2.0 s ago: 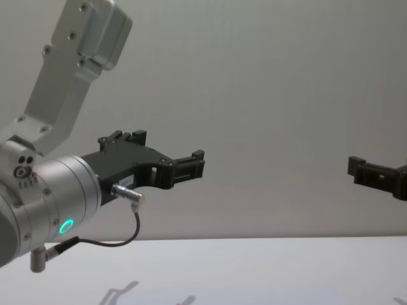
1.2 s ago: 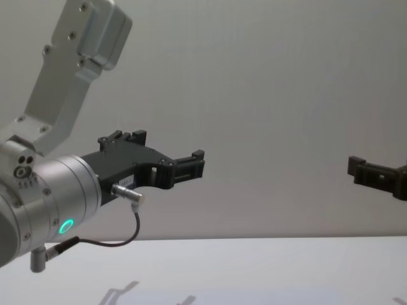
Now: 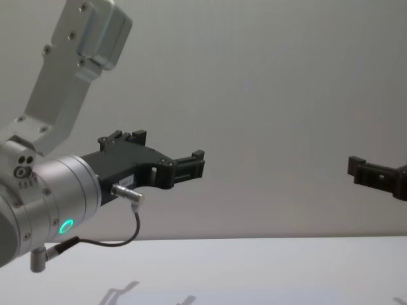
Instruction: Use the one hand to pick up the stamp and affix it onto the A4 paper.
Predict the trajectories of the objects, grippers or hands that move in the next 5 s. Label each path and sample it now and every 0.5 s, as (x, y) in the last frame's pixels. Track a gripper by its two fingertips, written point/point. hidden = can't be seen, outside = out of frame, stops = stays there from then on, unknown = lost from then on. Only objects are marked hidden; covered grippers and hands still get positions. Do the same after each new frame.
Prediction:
right gripper: (353, 165)/(406, 149) (365, 170)/(406, 154) outside outside outside outside outside outside (399, 278)/(406, 271) outside outside

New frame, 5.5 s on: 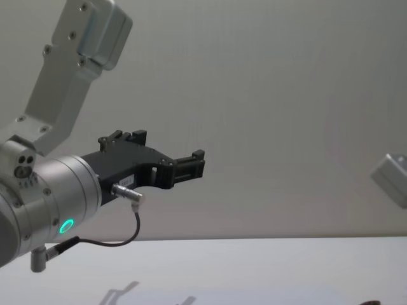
wooden block stamp: hidden hidden hidden (298, 261) (335, 218) (388, 232) (406, 276) hidden hidden hidden hidden
right gripper: outside outside outside (292, 265)/(309, 256) (329, 223)/(347, 214) (378, 227)/(395, 218) outside outside outside outside outside

